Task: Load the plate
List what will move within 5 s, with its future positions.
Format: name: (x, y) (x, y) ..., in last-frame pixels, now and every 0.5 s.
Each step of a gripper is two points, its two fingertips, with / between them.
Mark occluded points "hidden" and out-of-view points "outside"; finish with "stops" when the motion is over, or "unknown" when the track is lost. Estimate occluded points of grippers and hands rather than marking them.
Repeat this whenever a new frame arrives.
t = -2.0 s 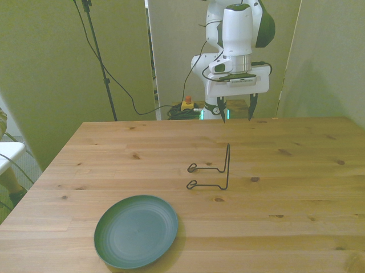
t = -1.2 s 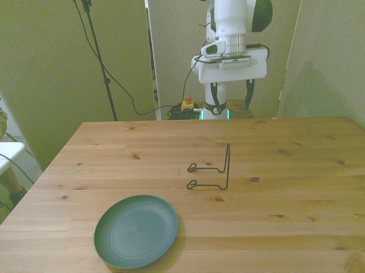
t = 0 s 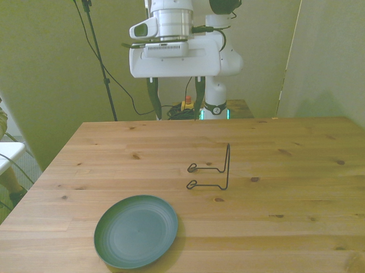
teal plate: (136, 231) (136, 231) (136, 231) (136, 231) (136, 231) (136, 231) (136, 231) (136, 231) (136, 231) (131, 229) (128, 224)
robot gripper: (160, 119)/(195, 121) (148, 152)/(185, 158) (146, 181)/(182, 188) (149, 204)/(184, 212) (156, 215)/(191, 223) (159, 222)/(194, 229) (158, 224)/(192, 233) (153, 225)/(186, 235) (154, 227)/(178, 235) (159, 229)/(170, 233) (162, 230)/(166, 232)

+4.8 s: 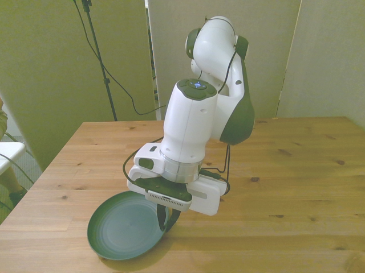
teal plate: (128, 225) (128, 223) (135, 213) (156, 166) (171, 142) (177, 131) (184, 128) (190, 126) (195, 128) (201, 131) (207, 136)
robot gripper: (162, 230)/(166, 232) (161, 230)/(165, 231) (167, 210)/(169, 212) (185, 150)/(188, 151) (194, 119)/(197, 120) (197, 106)/(201, 106) (201, 101)/(204, 101) (206, 98)/(209, 98) (210, 99)/(213, 99) (215, 103)/(218, 102) (222, 107)/(224, 105)

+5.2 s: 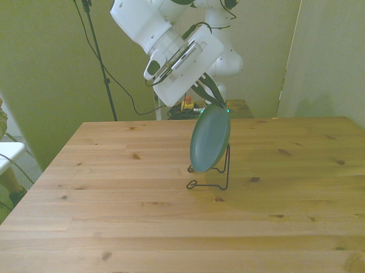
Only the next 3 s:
teal plate: (210, 138) (217, 139) (216, 141) (217, 146) (219, 150) (218, 154) (216, 157)
robot gripper: (224, 108)/(226, 107) (228, 109)/(230, 108) (226, 111)/(229, 109) (228, 116)/(231, 114) (230, 120)/(232, 119) (229, 124)/(232, 123) (229, 127)/(232, 126)

